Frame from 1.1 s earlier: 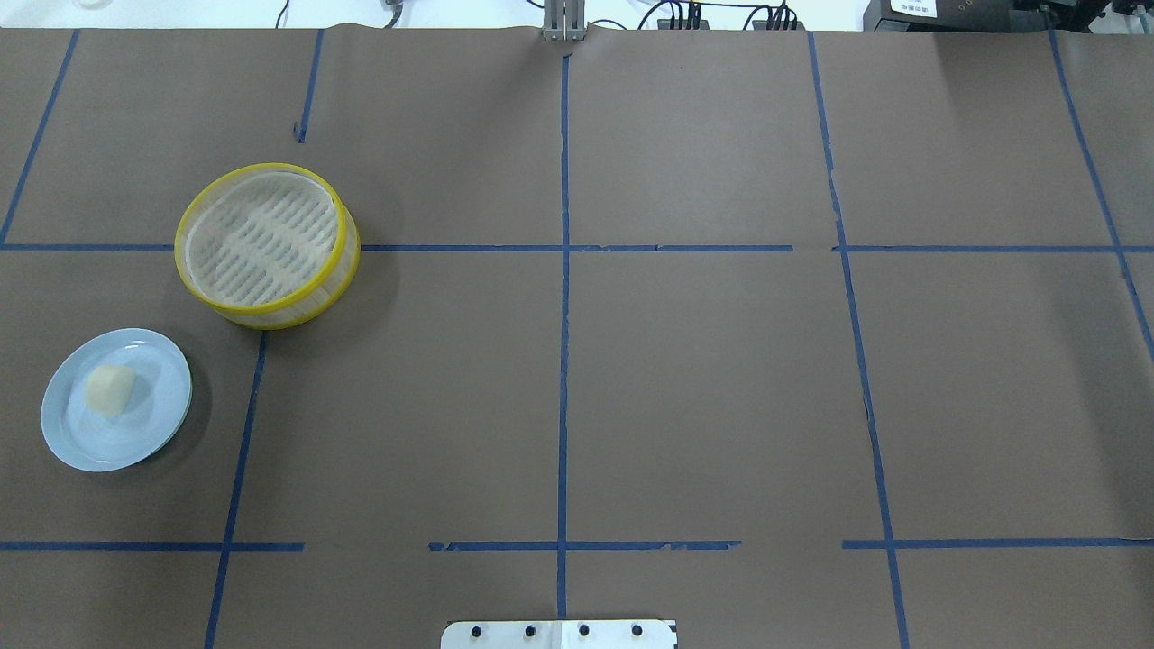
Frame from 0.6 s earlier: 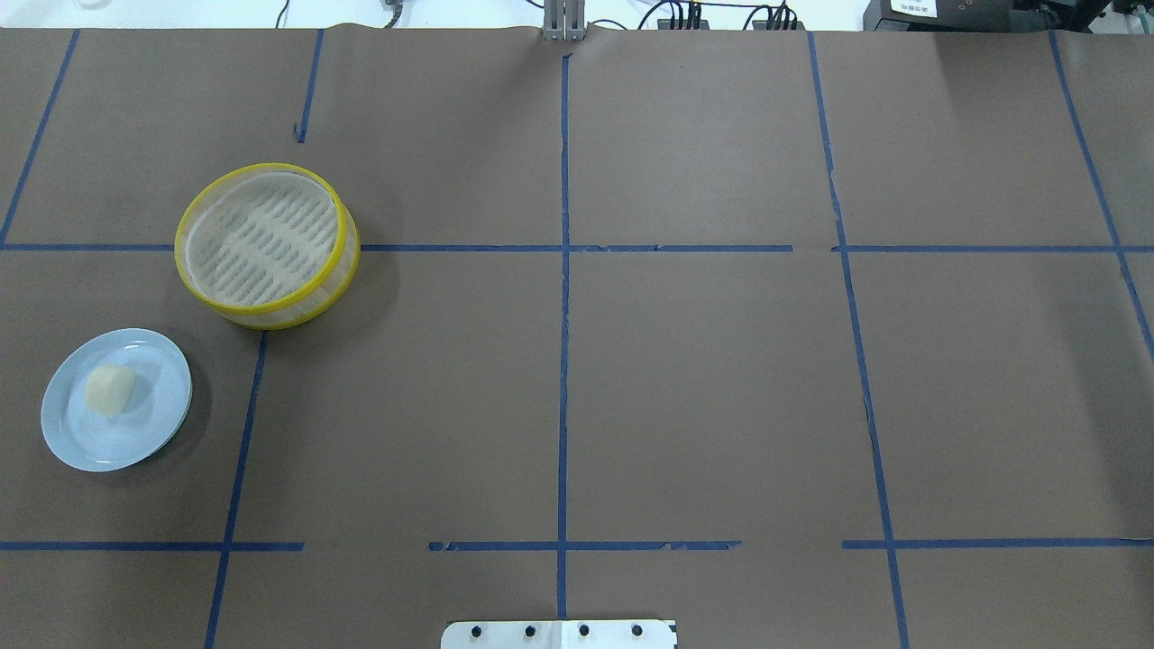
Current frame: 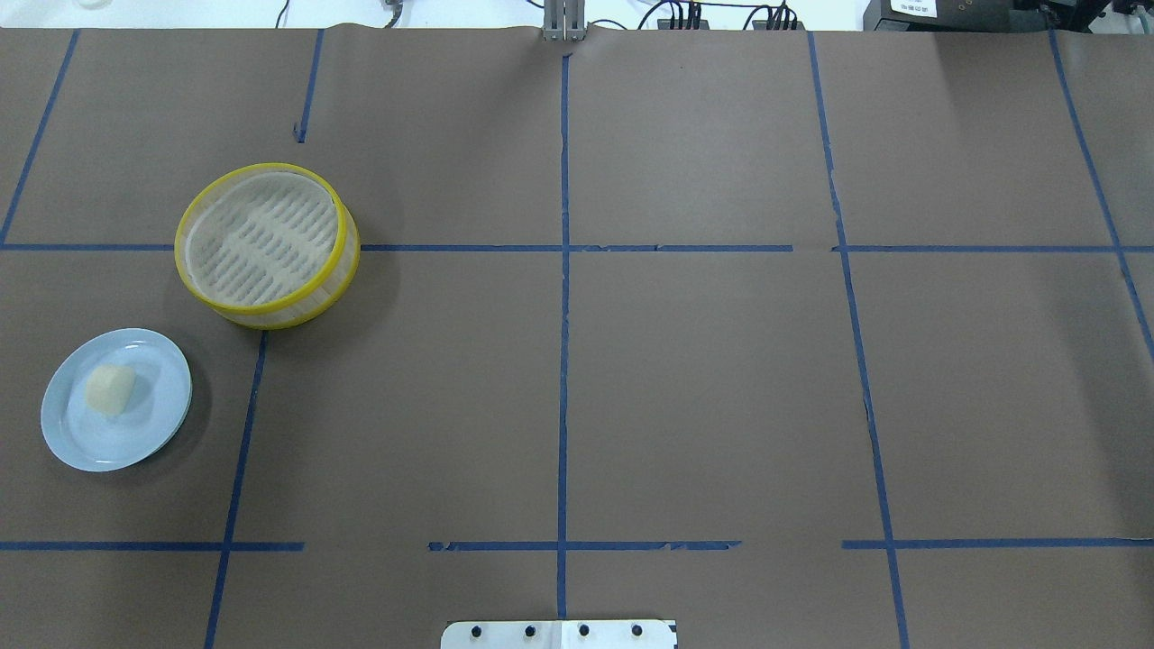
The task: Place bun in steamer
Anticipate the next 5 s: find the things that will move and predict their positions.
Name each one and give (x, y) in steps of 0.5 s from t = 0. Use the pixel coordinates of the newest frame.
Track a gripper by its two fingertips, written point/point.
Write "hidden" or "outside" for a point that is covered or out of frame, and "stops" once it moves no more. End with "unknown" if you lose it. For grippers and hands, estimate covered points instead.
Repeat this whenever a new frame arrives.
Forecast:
white bun: (110, 389) (110, 389) (110, 389) (110, 389) (110, 389) (110, 389) (110, 389) (118, 382) (150, 336) (203, 261) (246, 244)
robot's left gripper: outside outside outside/(41, 358) (44, 387)/(110, 393) (69, 383)/(129, 389) (81, 388)/(131, 394) (91, 389)/(130, 393) (106, 385)/(130, 388) (130, 340)/(152, 342) (198, 262)/(221, 263) (238, 246)/(261, 245)

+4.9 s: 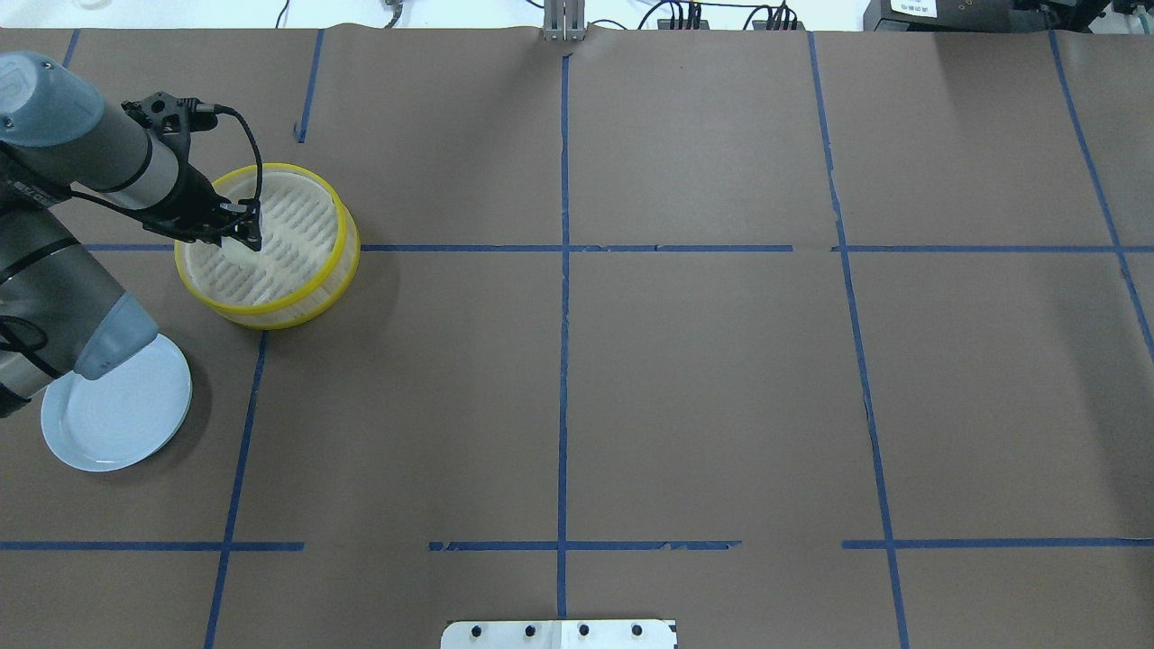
white bun: (240, 242) (262, 251) stops
robot's left gripper: (233, 245)/(256, 244) (256, 256)/(279, 254) (258, 261)/(285, 260) (243, 260)/(293, 257) (167, 189)/(235, 190) outside/(17, 177) outside outside outside outside outside

